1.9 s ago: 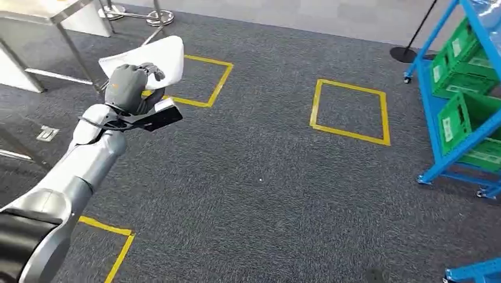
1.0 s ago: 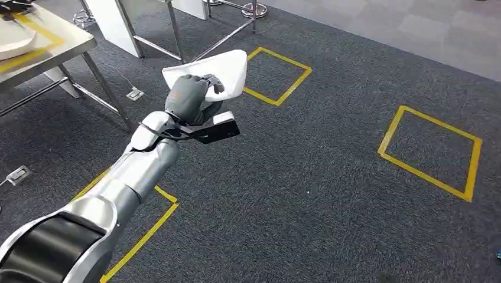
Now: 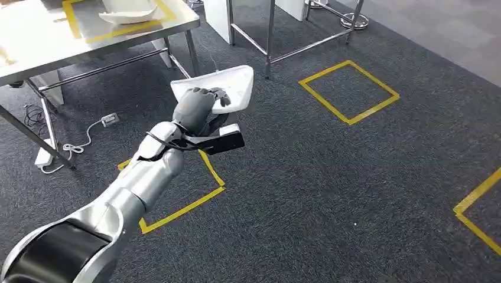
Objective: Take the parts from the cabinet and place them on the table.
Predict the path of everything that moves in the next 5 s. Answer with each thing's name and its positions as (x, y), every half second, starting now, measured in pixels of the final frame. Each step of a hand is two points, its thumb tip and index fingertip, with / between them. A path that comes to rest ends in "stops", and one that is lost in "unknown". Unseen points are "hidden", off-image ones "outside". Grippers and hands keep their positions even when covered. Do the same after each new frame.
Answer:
white plastic part: (216, 91) (205, 82) (189, 75) (157, 80) (124, 84) (112, 91) (132, 99) (145, 94) (154, 87) (149, 96) (140, 107)
left robot hand: (227, 114)/(226, 102) (212, 104)/(215, 91) (195, 96)/(200, 84) (166, 100)/(169, 87) (138, 103)/(137, 91) (128, 110)/(125, 97) (142, 117)/(144, 104) (154, 112)/(157, 99) (165, 105)/(166, 91) (160, 114)/(160, 100) (152, 126)/(152, 113)

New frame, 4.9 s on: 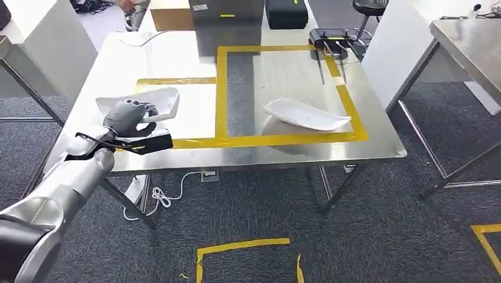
white plastic part: (142, 106) (134, 113) (143, 129) (150, 139) (150, 142) (148, 142) (158, 133) (165, 119) (165, 99) (163, 81) (166, 63)
left robot hand: (153, 124)/(153, 111) (148, 131)/(148, 119) (146, 138)/(150, 118) (145, 142)/(150, 110) (152, 144)/(153, 101) (163, 144)/(164, 105) (168, 131)/(164, 93) (171, 121)/(163, 84) (170, 120)/(162, 83) (170, 122)/(164, 84) (173, 122)/(167, 85)

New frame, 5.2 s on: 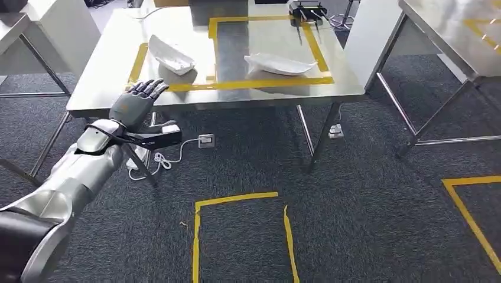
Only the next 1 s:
white plastic part: (170, 55) (167, 46) (167, 44)

